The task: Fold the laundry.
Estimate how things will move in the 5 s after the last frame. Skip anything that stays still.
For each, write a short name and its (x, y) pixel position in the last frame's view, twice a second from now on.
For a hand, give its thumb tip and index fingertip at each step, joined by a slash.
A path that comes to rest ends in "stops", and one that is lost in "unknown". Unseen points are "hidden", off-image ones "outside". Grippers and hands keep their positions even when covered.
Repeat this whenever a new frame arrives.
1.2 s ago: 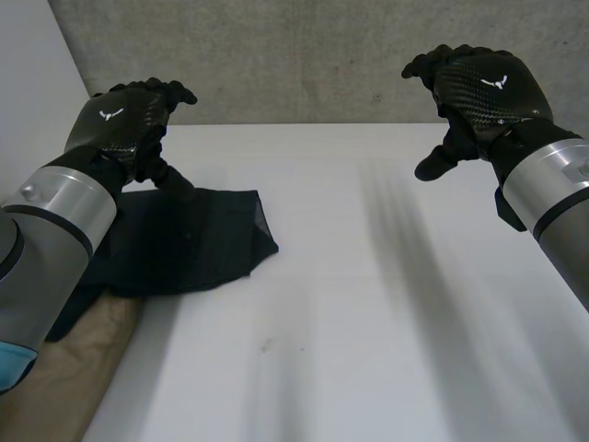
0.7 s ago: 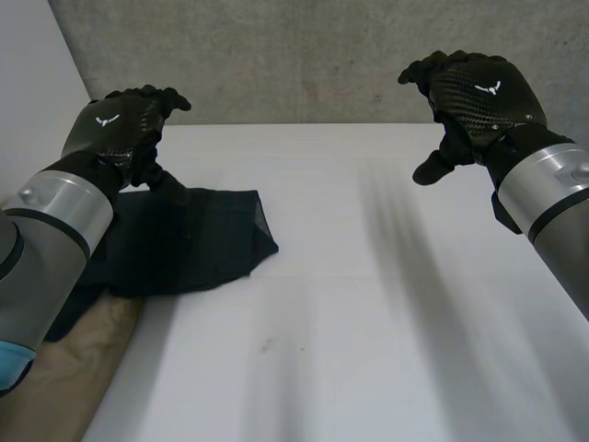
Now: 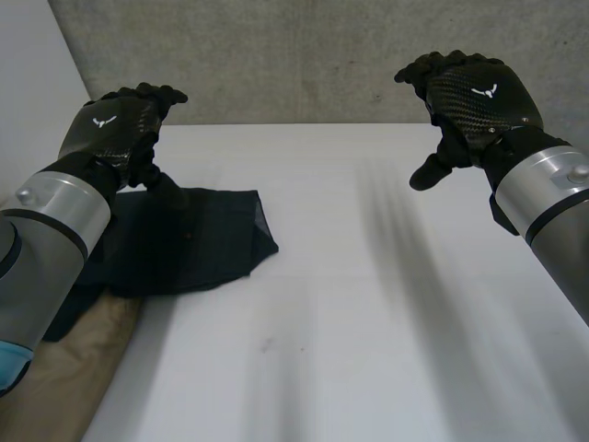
dark navy shorts: (155, 245) (155, 245) (150, 244) (145, 243) (191, 134) (302, 228) (299, 228) (295, 228) (295, 225) (302, 226) (323, 271)
left robot hand: (184, 203)/(186, 99) (81, 255)/(104, 185) (77, 246)/(91, 200) (74, 238)/(78, 215) (60, 41)/(74, 7) (184, 103)/(201, 60) (202, 221)/(218, 170) (220, 338)/(235, 280) (244, 336)/(248, 289) (253, 309)/(256, 280) (198, 336)/(214, 306)
right robot hand: (412, 185)/(397, 79) (305, 244)/(270, 163) (265, 244)/(240, 190) (225, 244)/(211, 217) (370, 66)/(360, 51) (412, 95)/(399, 74) (405, 176)/(388, 150) (397, 258)/(377, 227) (403, 270)/(384, 241) (426, 260)/(410, 232) (478, 327)/(449, 294)

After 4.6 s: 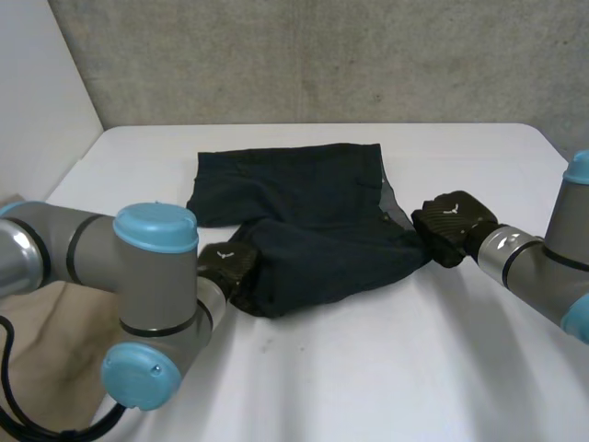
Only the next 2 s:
dark navy shorts: (304, 227) (328, 283) (332, 260) (335, 241) (337, 239)
left robot hand: (254, 304)/(258, 278) (184, 344)/(202, 313) (219, 265)/(231, 230) (246, 200)/(253, 164) (243, 197)/(250, 162)
right robot hand: (431, 258)/(416, 230) (490, 344)/(457, 309) (465, 265)/(440, 222) (444, 205)/(426, 157) (443, 216)/(426, 177)

